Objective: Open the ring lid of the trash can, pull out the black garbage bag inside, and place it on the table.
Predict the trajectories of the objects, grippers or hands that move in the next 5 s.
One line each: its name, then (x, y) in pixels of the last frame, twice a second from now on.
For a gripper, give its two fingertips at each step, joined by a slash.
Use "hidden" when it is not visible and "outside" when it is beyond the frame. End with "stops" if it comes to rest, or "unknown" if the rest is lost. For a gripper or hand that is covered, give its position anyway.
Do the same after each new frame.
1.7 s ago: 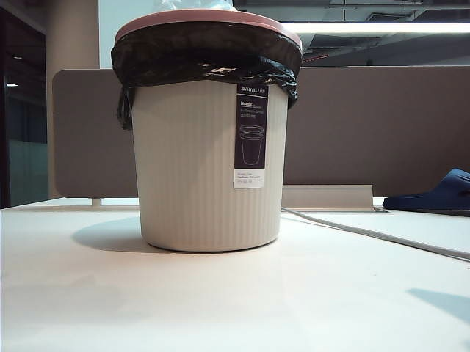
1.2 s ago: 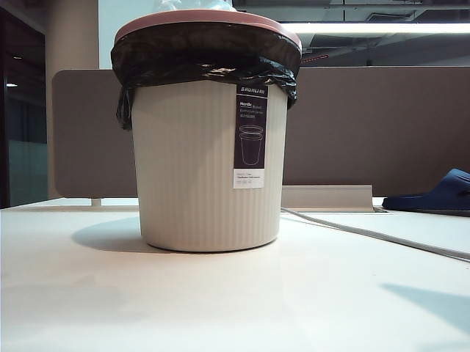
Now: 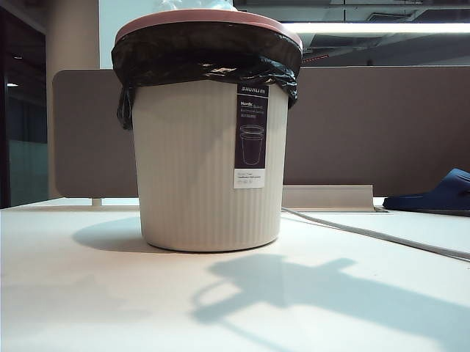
pink ring lid: (209, 35) (209, 35) (209, 35) (209, 35) (209, 35) (208, 35) (207, 35) (206, 31) (205, 21) (205, 10) (207, 27)
robot's right gripper: outside outside outside outside (262, 1)/(262, 2) (248, 17)/(252, 25) (242, 1)/(251, 21) outside/(249, 7) outside outside outside

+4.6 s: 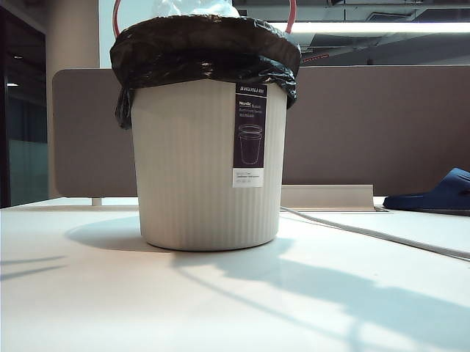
pink ring lid: (205, 9) (208, 32) (208, 34) (208, 34) (208, 34) (208, 34) (208, 34) (208, 34) (204, 34) (199, 27) (198, 16)
robot's right gripper: outside outside outside outside/(249, 14) outside/(257, 15) outside/(259, 17) outside/(256, 19) outside/(259, 21) outside/(249, 23) outside/(239, 1) outside

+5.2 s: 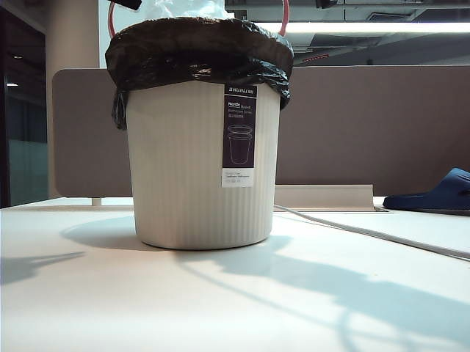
pink ring lid: (198, 11) (198, 10) (198, 9) (197, 4) (192, 1) (184, 0) (177, 0) (169, 8) (157, 44) (158, 40) (158, 40)

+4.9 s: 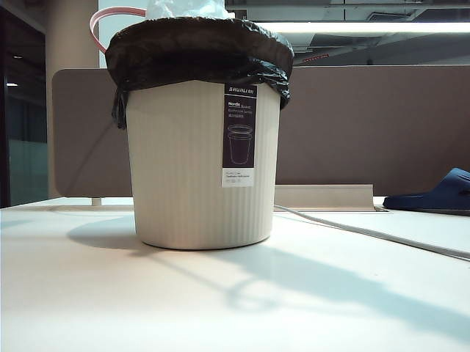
robot's left gripper: outside outside outside (56, 2)/outside (76, 53)/(84, 38) (72, 67)/(79, 53) (85, 99)/(96, 69) (104, 120)/(110, 86) (111, 106)/(113, 70) (120, 119)/(125, 73) (127, 136)/(132, 91)

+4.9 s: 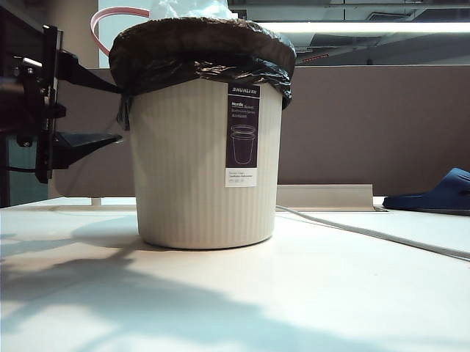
black garbage bag: (202, 66) (202, 66) (202, 66) (202, 66) (202, 66) (202, 66) (203, 66) (201, 65) (198, 60) (197, 54) (204, 47)
robot's left gripper: (126, 137)/(132, 92) (127, 120)/(129, 92) (128, 107)/(129, 102) (114, 86)/(114, 84) (103, 128)/(104, 87) (113, 130)/(113, 91) (132, 121)/(132, 98) (116, 103)/(116, 101) (96, 51)/(96, 48) (82, 3)/(82, 1) outside
robot's right gripper: outside outside outside outside outside (78, 16)/(93, 13) (82, 18)/(97, 14) (90, 14)/(104, 9) outside outside outside

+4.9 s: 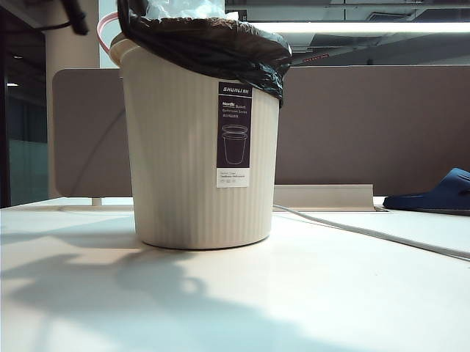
pink ring lid: (162, 42) (158, 40) (156, 39) (156, 39) (156, 39) (156, 39) (153, 38) (148, 36) (135, 33) stops
black garbage bag: (203, 48) (208, 41) (211, 36) (211, 34) (210, 33) (211, 31) (214, 25) (213, 16) (202, 8) (200, 5) (198, 1)

